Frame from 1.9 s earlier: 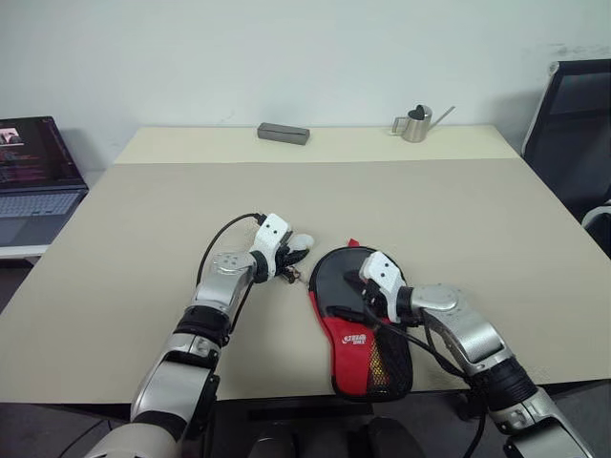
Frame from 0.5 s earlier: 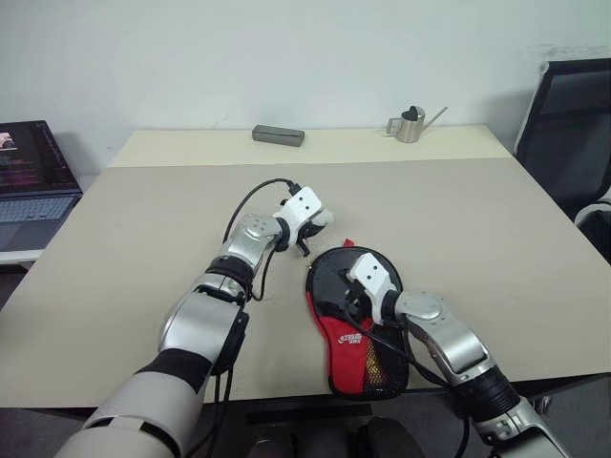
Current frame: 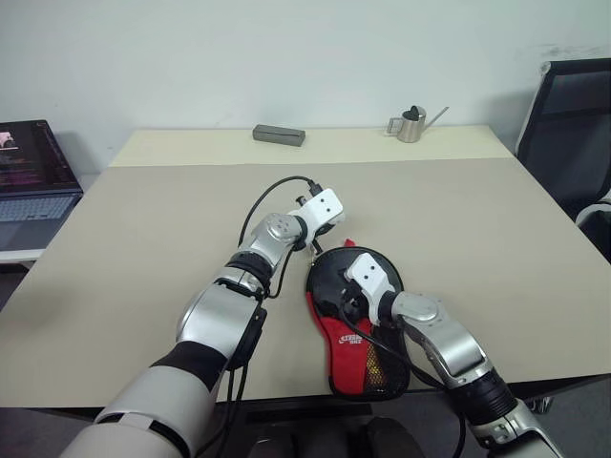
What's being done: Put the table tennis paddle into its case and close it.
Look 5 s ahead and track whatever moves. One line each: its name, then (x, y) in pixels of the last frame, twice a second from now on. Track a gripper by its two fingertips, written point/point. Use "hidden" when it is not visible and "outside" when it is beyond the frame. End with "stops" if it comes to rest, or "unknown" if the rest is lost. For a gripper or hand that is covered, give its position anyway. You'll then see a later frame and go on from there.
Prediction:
red and black paddle case: (359, 320) (365, 324) (366, 326) (367, 326) (367, 326) (364, 327) (363, 327) (368, 327) stops
white plush zipper charm: (331, 218) (338, 216) (358, 219) (369, 223) (369, 232) (366, 238) (363, 238) (368, 238) stops
left gripper: (329, 215)/(335, 223) (337, 213)/(342, 222) (356, 216)/(362, 224) (367, 220)/(372, 228) (366, 227)/(374, 239) (362, 229)/(378, 248) (338, 229)/(361, 250) (292, 245)/(309, 271) (299, 243)/(313, 275) (336, 254)/(348, 292) (357, 273)/(367, 311)
right gripper: (338, 272)/(318, 304) (346, 278)/(322, 310) (354, 286)/(327, 317) (358, 290)/(329, 320) (358, 290)/(329, 321) (355, 288)/(326, 319) (353, 285)/(328, 316) (361, 281)/(340, 313) (385, 278)/(367, 311) (422, 268)/(408, 300) (427, 267)/(413, 299)

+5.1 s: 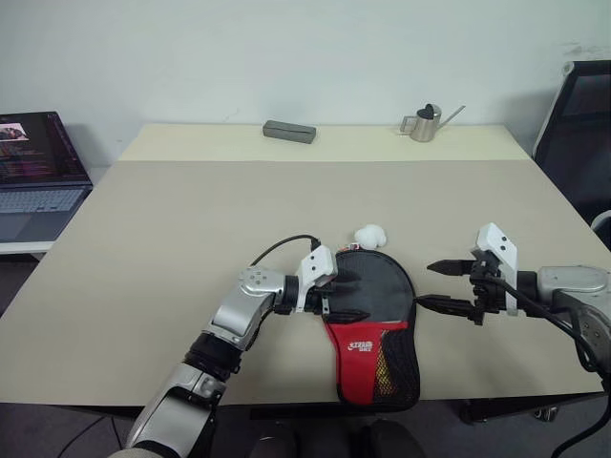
white plush zipper charm: (369, 237) (374, 237) (372, 237) (370, 237) (368, 238) (364, 239) (364, 238) (370, 238) (383, 239) (440, 259) (458, 319)
left gripper: (361, 278)/(370, 315) (368, 281)/(381, 316) (375, 286)/(387, 322) (380, 290)/(391, 327) (383, 293)/(394, 330) (380, 292)/(391, 328) (379, 292)/(390, 329) (380, 292)/(391, 329) (381, 293)/(393, 330) (386, 296)/(396, 333) (387, 298)/(397, 333)
right gripper: (426, 267)/(412, 300) (421, 263)/(408, 296) (415, 249)/(399, 279) (407, 231)/(389, 258) (390, 208)/(367, 224) (372, 219)/(348, 231) (363, 227)/(346, 238) (366, 231)/(357, 238) (380, 233)/(372, 238) (435, 250)/(427, 256) (453, 309)/(444, 319)

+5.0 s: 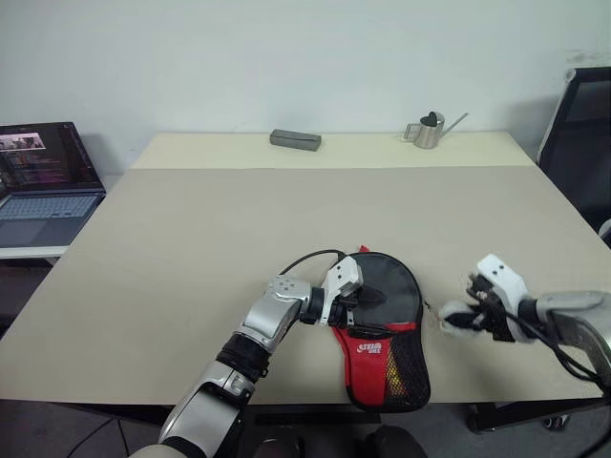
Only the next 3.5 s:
white plush zipper charm: (458, 319) (465, 372) (468, 416) (454, 432) (408, 423) (411, 442) (411, 420) (406, 411)
left gripper: (387, 298)/(397, 333) (389, 300)/(400, 335) (392, 303)/(403, 338) (394, 304)/(405, 340) (392, 303)/(402, 339) (390, 301)/(398, 338) (316, 260)/(328, 297) (252, 240)/(279, 266)
right gripper: (453, 309)/(444, 319) (459, 363)/(451, 376) (460, 407)/(455, 426) (456, 407)/(457, 449) (442, 348)/(444, 391) (411, 264)/(402, 293) (396, 249)/(389, 277) (411, 227)/(402, 249)

